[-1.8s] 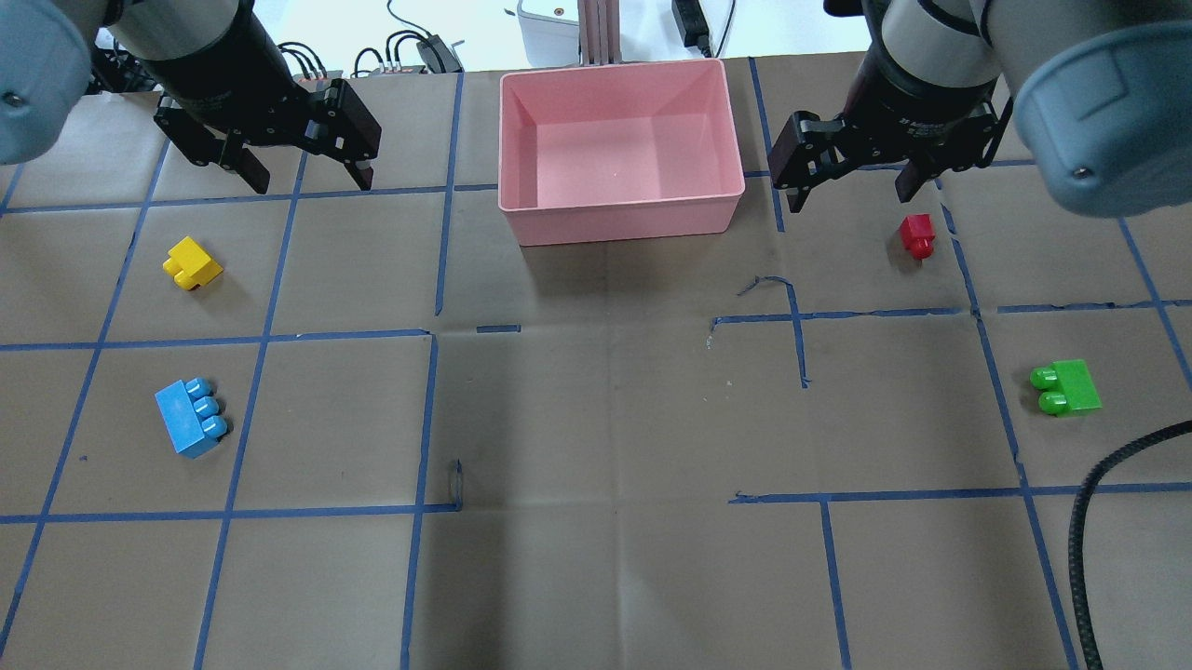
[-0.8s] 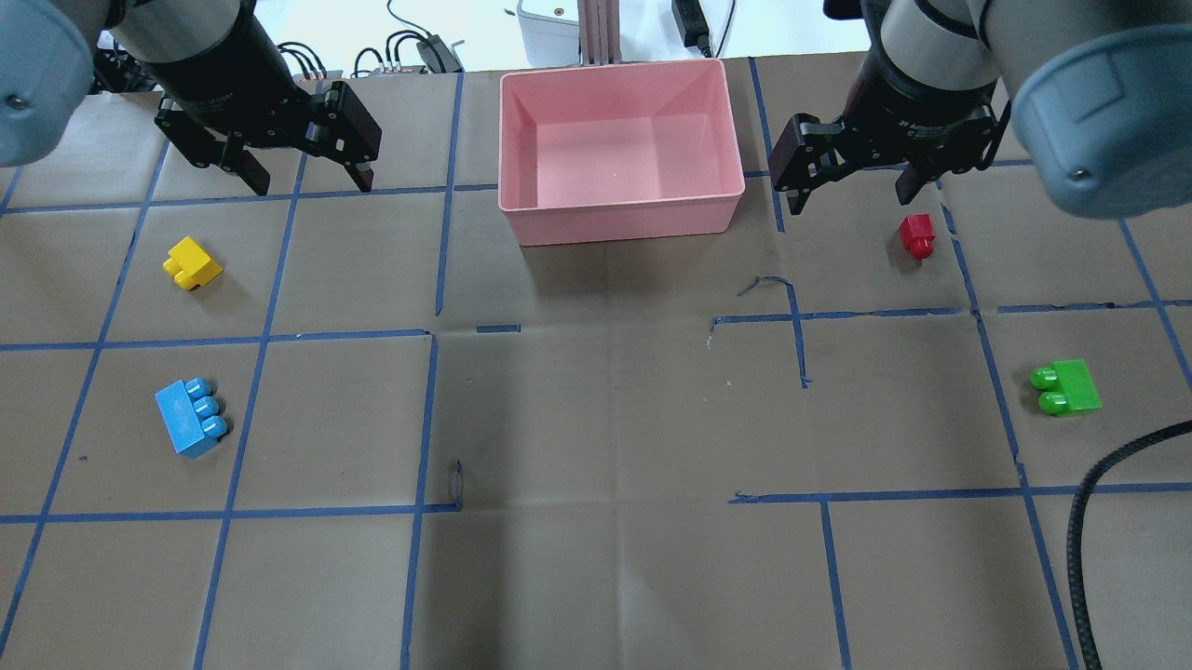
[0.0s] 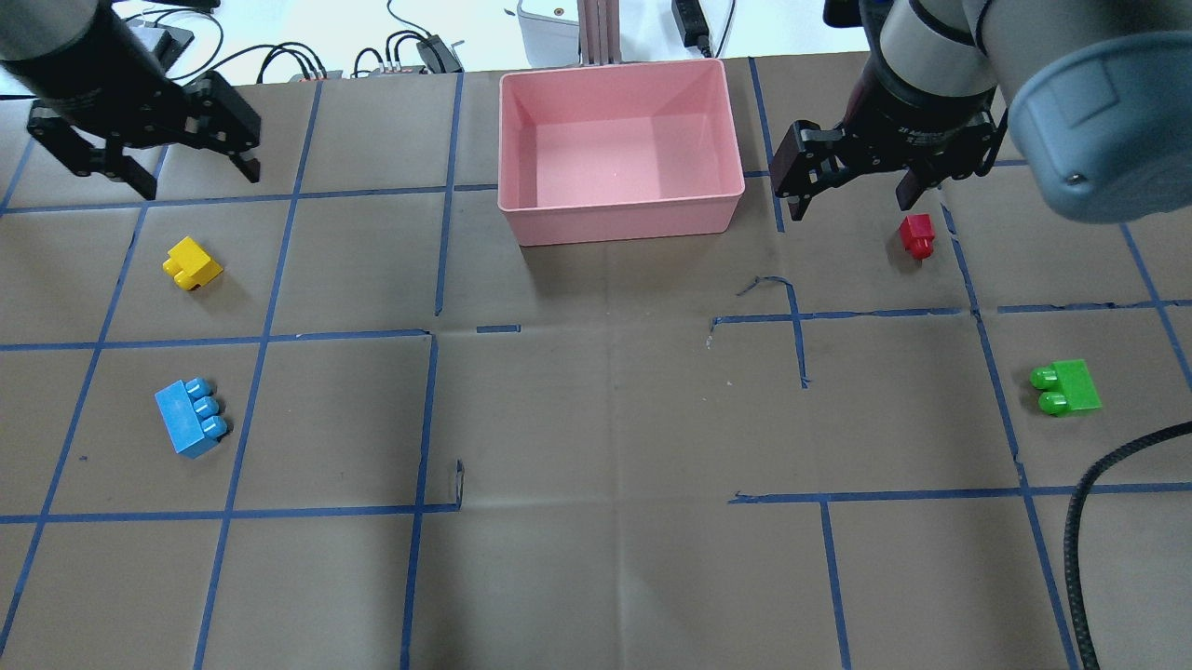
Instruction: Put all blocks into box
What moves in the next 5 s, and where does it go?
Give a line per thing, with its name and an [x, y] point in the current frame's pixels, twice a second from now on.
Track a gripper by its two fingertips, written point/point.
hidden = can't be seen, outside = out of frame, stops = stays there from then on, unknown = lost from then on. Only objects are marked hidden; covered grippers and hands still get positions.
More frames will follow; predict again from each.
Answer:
green block: [1065, 387] [1065, 387] [1065, 387] [1065, 387] [1065, 387] [1065, 387] [1065, 387] [1065, 387] [1065, 387] [1068, 392] [1090, 376]
robot's left gripper: [161, 195]/[255, 178] [6, 276]/[95, 243] outside/[72, 300] [72, 388]/[145, 348] [132, 420]/[197, 384] [145, 425]/[207, 389] [150, 425]/[210, 385] [157, 423]/[216, 384] [163, 422]/[218, 385] [174, 418]/[215, 391] [180, 411]/[218, 385]
robot's right gripper: [797, 212]/[895, 203] [799, 215]/[896, 207] [837, 219]/[934, 206] [993, 226]/[1081, 200] [1031, 302]/[1113, 286] [1032, 336]/[1106, 325] [1027, 359]/[1098, 352] [1028, 374]/[1099, 368] [1031, 387]/[1099, 382] [1036, 393]/[1084, 389] [1045, 390]/[1090, 385]

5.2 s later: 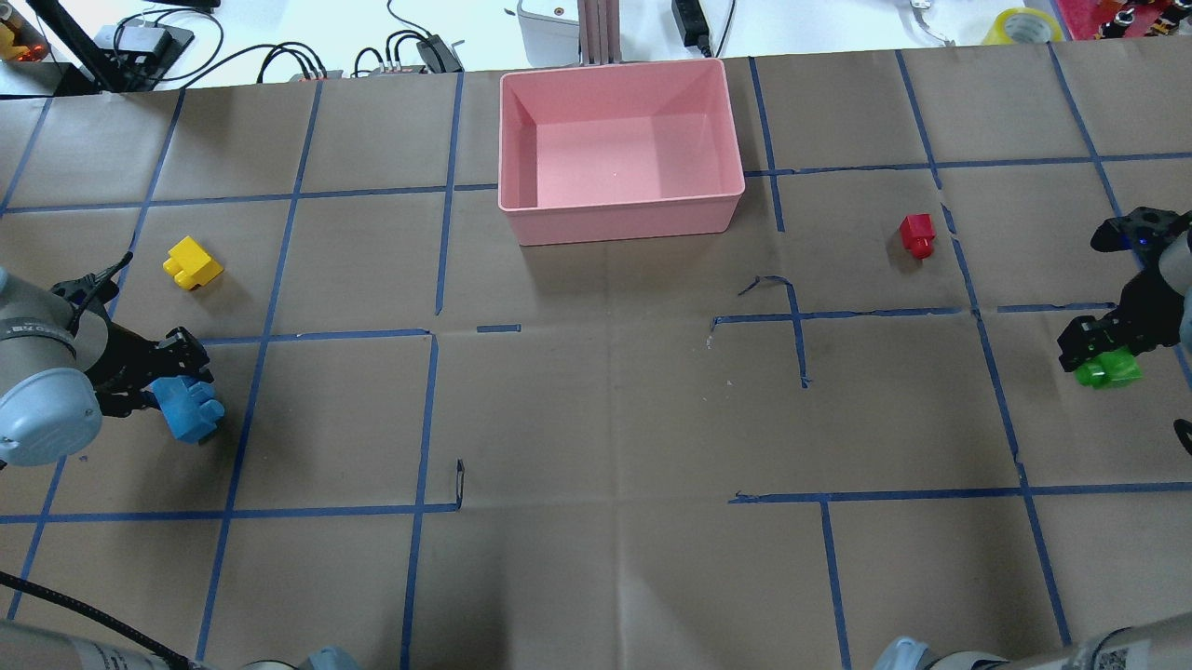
blue block: [186, 404] [132, 347] [114, 253] [221, 152] [370, 113] [467, 116] [529, 128] [566, 146] [552, 166] stops
green block: [1105, 363] [1095, 230] [962, 148] [779, 120] [664, 123] [623, 166] [607, 182] stops
robot's left gripper: [174, 402]/[212, 377] [135, 356]/[174, 329] [78, 259]/[123, 231] [207, 142]/[253, 119] [371, 101]/[416, 86] [469, 106]/[514, 98] [511, 122]/[554, 115] [546, 138]/[587, 131] [543, 125]/[595, 116] [459, 72]/[525, 56] [282, 75]/[351, 59]
robot's right gripper: [1065, 365]/[1111, 359] [1080, 243]/[1129, 230] [923, 148]/[965, 134] [733, 117]/[770, 106] [627, 111]/[664, 103] [597, 99]/[653, 91] [655, 96]/[711, 89] [792, 101]/[853, 91] [852, 134]/[917, 119] [885, 163]/[953, 150] [895, 203]/[961, 195]

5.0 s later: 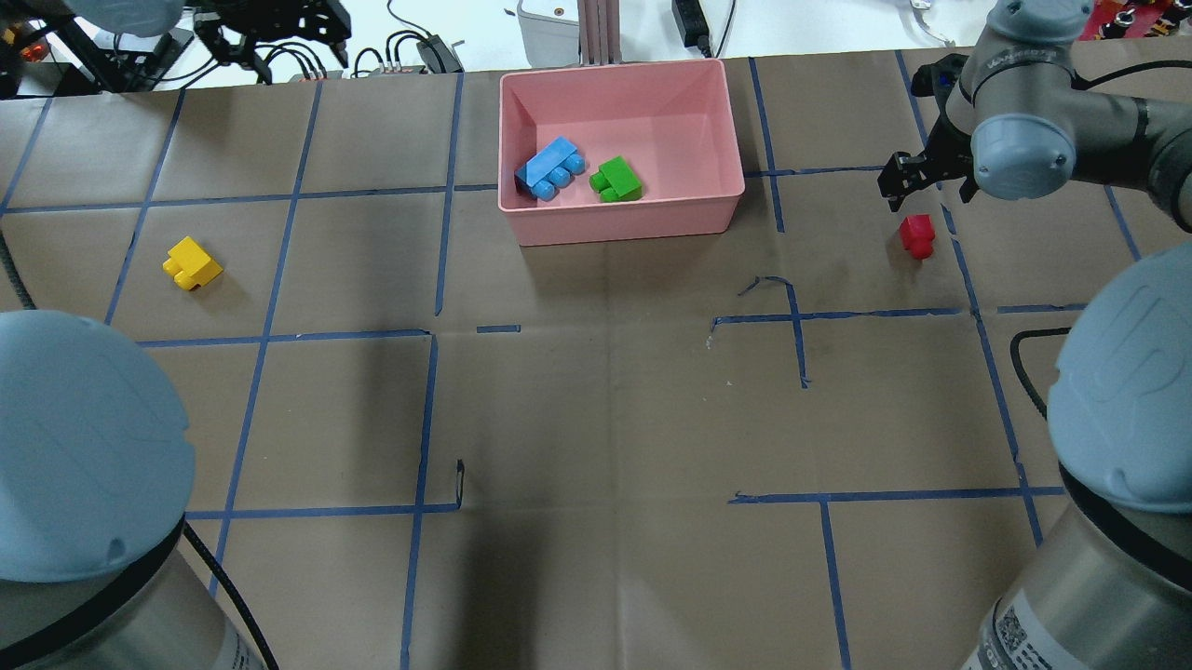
red block: [916, 236] [916, 236] [916, 236] [922, 228] [942, 202] [882, 156] [677, 131] [591, 116] [561, 192] hidden hidden
yellow block: [192, 264] [192, 264] [192, 264] [192, 264] [192, 264] [192, 264] [192, 264] [192, 264] [194, 263] [182, 231] [213, 173]
robot's left gripper: [269, 80]/[337, 64] [125, 156]/[191, 127] [133, 222]/[190, 183] [151, 272]/[204, 234] [148, 281]/[198, 242] [164, 275]/[210, 234] [170, 279]/[215, 239] [176, 281]/[215, 247] [182, 279]/[211, 252] [174, 261]/[204, 235] [177, 166]/[214, 141]
robot's right gripper: [895, 206]/[960, 198] [887, 232]/[950, 226] [887, 235]/[945, 228] [903, 245]/[927, 242] [921, 210]/[946, 207] [861, 160]/[886, 160] [656, 129]/[679, 133] [570, 109]/[591, 114] [570, 102]/[622, 108] [655, 110]/[713, 96] [763, 140]/[830, 114]

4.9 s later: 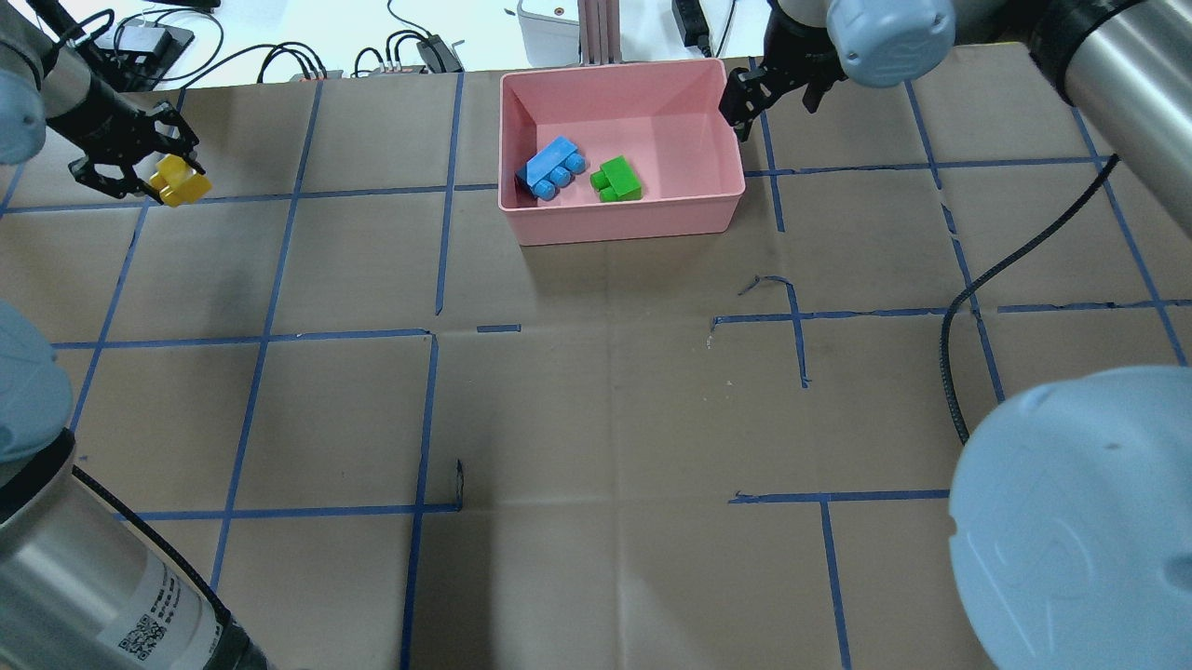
yellow block: [179, 179] [313, 155] [448, 132] [546, 124] [566, 152] [575, 179] stops
robot's left gripper: [168, 198]/[203, 172] [274, 100]/[317, 81] [453, 100]/[498, 90] [528, 128]/[570, 123] [539, 126]/[580, 122] [510, 96]/[576, 92] [424, 72]/[500, 72] [335, 126]/[416, 134] [298, 175]/[383, 185] [289, 173]/[377, 183] [274, 177]/[363, 190]
robot's right gripper: [740, 136]/[804, 111] [797, 142]/[876, 112] [762, 202]/[850, 182] [765, 242]/[853, 222] [774, 225]/[867, 204] [775, 231]/[869, 212] [777, 245]/[872, 226] [780, 256]/[877, 240] stops

